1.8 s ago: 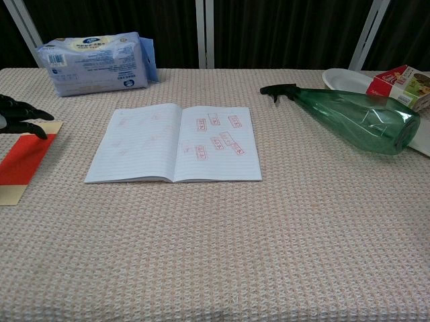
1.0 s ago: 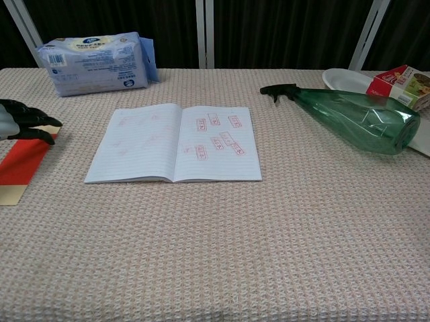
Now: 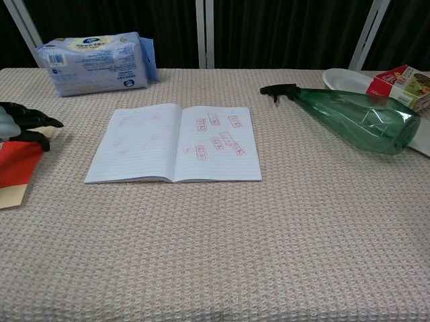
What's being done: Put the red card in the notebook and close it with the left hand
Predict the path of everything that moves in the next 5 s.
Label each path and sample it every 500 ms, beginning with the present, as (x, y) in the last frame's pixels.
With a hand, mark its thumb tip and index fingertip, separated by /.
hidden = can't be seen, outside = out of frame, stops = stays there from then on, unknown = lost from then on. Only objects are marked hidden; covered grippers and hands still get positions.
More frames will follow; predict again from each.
red card with tan ends: (15, 164) (12, 156) (64, 136) (148, 127) (194, 136) (205, 142) (208, 142) (206, 143) stops
left robot hand: (0, 160)/(47, 151) (0, 154)/(42, 143) (50, 139)/(89, 121) (132, 132)/(168, 112) (175, 139)/(208, 121) (185, 138)/(218, 124) (184, 132)/(218, 116) (174, 125)/(212, 96) (171, 114)/(195, 96) (172, 111)/(178, 111) (170, 123)/(175, 120)

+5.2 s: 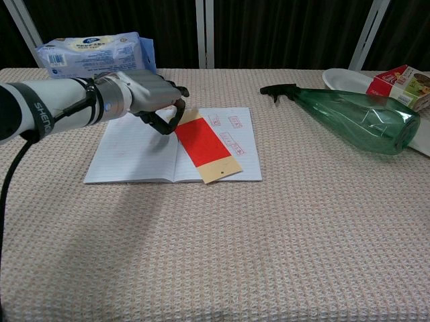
red card with tan ends: (204, 144) (213, 150) (214, 150) (214, 150) (213, 149) (209, 142) (201, 138) (200, 138) (195, 136) (188, 136) (186, 136)
left robot hand: (171, 129)/(176, 123) (192, 138)/(196, 132) (213, 140)/(222, 124) (244, 186)/(263, 139) (230, 192)/(261, 140) (213, 187)/(244, 136) (191, 184)/(229, 143) (198, 180)/(223, 160) (190, 178)/(212, 161) (177, 176)/(198, 159) (160, 148)/(189, 123)

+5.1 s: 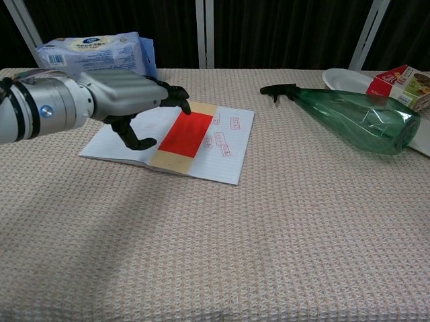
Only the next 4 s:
red card with tan ends: (186, 136) (186, 136) (187, 135) (192, 131) (201, 125) (217, 121) (227, 117) hidden hidden
lined notebook with yellow and cream cover: (173, 138) (173, 138) (174, 137) (180, 132) (193, 124) (214, 117) (235, 116) (247, 120) (247, 120)
left robot hand: (156, 142)/(188, 114) (130, 161)/(164, 123) (127, 165)/(159, 121) (130, 151)/(158, 100) (143, 134)/(170, 76) (172, 124)/(208, 66) (200, 115)/(248, 62) (221, 114)/(275, 63) (87, 100)/(112, 34)

